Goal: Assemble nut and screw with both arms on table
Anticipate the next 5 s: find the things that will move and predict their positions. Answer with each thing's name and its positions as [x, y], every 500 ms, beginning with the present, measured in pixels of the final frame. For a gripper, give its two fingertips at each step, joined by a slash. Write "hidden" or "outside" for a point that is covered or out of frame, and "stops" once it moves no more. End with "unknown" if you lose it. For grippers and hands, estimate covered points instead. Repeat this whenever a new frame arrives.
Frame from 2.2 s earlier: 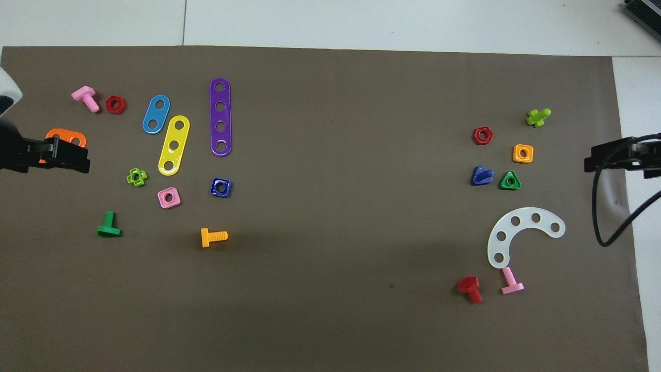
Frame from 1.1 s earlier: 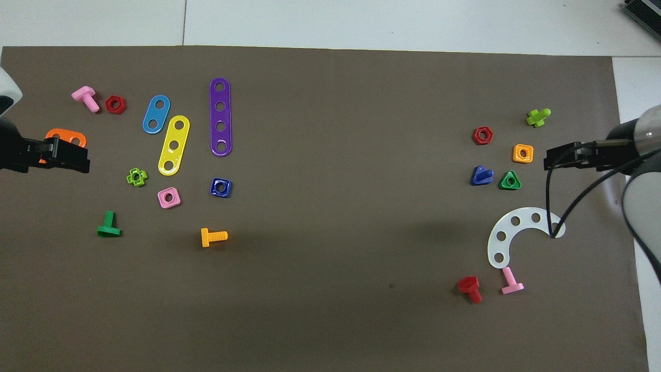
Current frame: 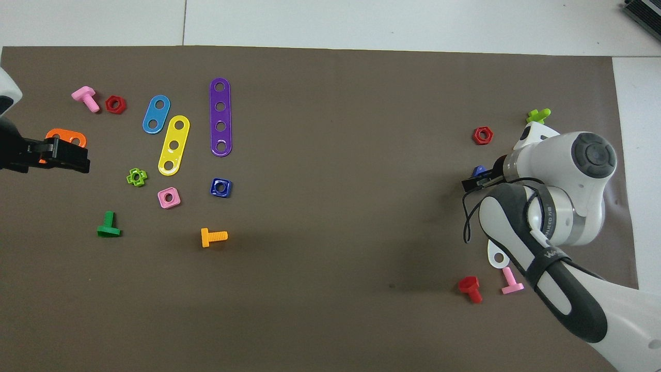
blue triangular-head screw: [481, 176] [481, 176] [480, 167] [437, 154] [381, 148] hidden hidden [299, 177] stops
robot's left gripper: [82, 165]/[23, 166] [82, 165]/[23, 166] [82, 165]/[23, 166] [82, 165]/[23, 166] [82, 165]/[23, 166] [82, 165]/[23, 166] [82, 165]/[23, 166] [83, 165]/[25, 166] [93, 185]/[37, 183] [128, 181]/[80, 184] [196, 172]/[156, 173]
robot's right gripper: [493, 173]/[473, 182] [493, 175]/[477, 181] [486, 173]/[480, 175] [457, 150]/[450, 151] [323, 169]/[316, 169] [301, 175]/[294, 174] [306, 181]/[295, 180] [345, 162]/[305, 156] [477, 144]/[430, 138] [600, 173]/[546, 169] outside/[608, 181]

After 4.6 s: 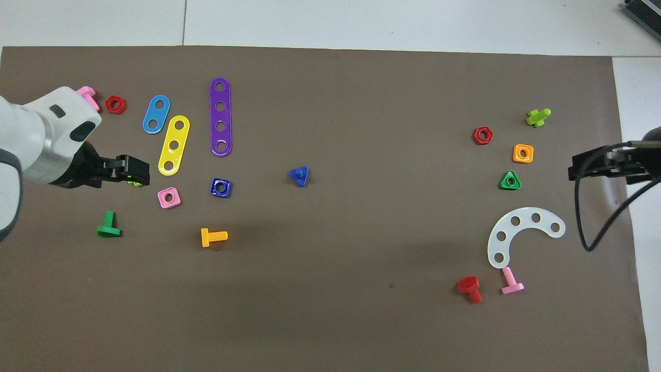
blue square nut: [221, 188] [221, 188] [221, 188] [221, 188] [221, 188] [221, 188] [221, 188] [221, 187] [222, 182] [246, 170] [260, 167]
robot's left gripper: [142, 178]/[96, 182] [208, 173]/[170, 174] [238, 179]/[205, 178] [235, 181]/[205, 177] [233, 187]/[205, 182] [231, 190]/[207, 185] [227, 189]/[211, 185] [227, 189]/[211, 185] [232, 176]/[214, 176] [255, 168]/[237, 171] [287, 161]/[269, 166]
robot's right gripper: [628, 177]/[574, 173] [656, 183]/[601, 181] [655, 181]/[599, 180] [651, 185]/[595, 185] stops

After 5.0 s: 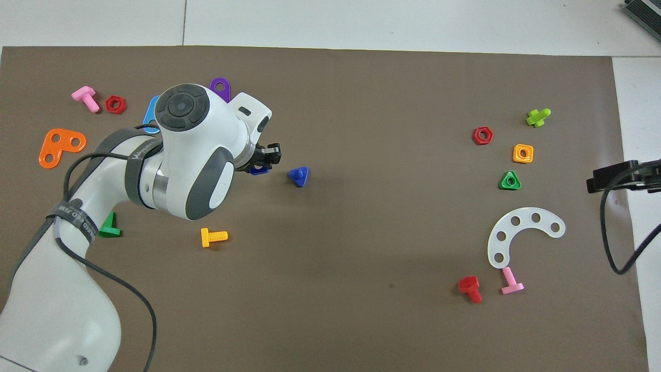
blue square nut: [258, 166] [280, 168] [295, 170] [297, 170] stops
robot's left gripper: [285, 161]/[266, 166] [301, 166]/[283, 170] [303, 168]/[286, 172] [306, 167]/[288, 172] [307, 167]/[290, 172] [305, 174]/[288, 178] [305, 174]/[288, 178] [311, 166]/[276, 175] [266, 136]/[227, 146] [151, 138]/[106, 142] [122, 158]/[70, 161]

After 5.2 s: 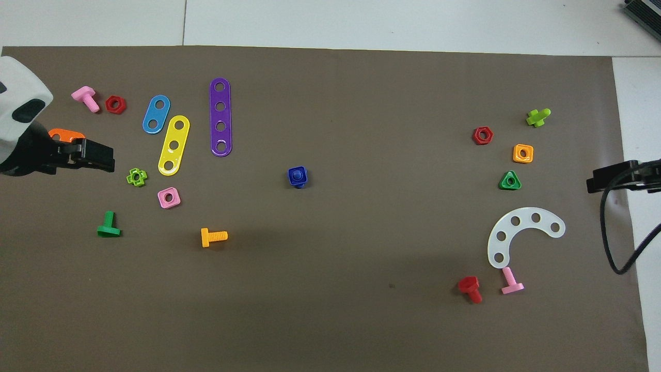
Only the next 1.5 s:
robot's left gripper: [109, 164]/[53, 167] [101, 165]/[45, 168] [80, 167]/[23, 172] [81, 167]/[23, 173]

